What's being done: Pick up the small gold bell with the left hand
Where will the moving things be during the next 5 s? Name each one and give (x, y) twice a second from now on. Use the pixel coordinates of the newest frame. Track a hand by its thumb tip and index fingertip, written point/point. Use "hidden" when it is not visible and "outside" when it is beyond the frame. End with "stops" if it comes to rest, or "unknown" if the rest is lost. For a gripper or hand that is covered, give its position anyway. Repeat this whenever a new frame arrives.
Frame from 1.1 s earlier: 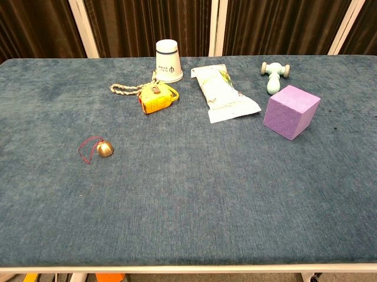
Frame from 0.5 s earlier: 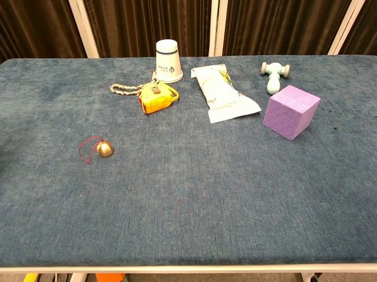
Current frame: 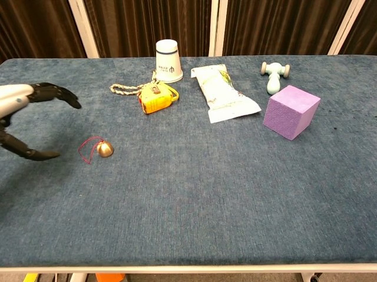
small gold bell with red cord: (105, 149) (105, 149) (105, 149) (105, 149) (105, 149) (106, 149) (106, 146) (100, 129) (86, 110) (93, 119) (83, 131)
left robot hand: (59, 155)/(80, 107) (82, 153)/(99, 121) (97, 150)/(108, 129) (102, 147)/(108, 135) (102, 144)/(104, 138) (102, 143)/(103, 140) (102, 140)/(102, 136) (95, 124)/(95, 120) (80, 103)/(80, 100) (86, 113)/(85, 109) (76, 125)/(76, 122)

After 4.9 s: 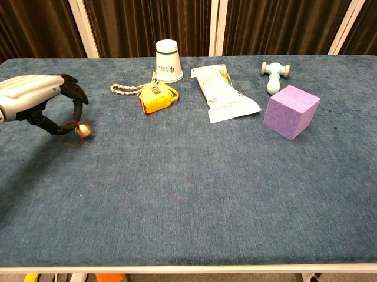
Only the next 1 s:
left robot hand: (77, 125)/(76, 121) (74, 129)/(74, 125) (78, 130)/(87, 115)

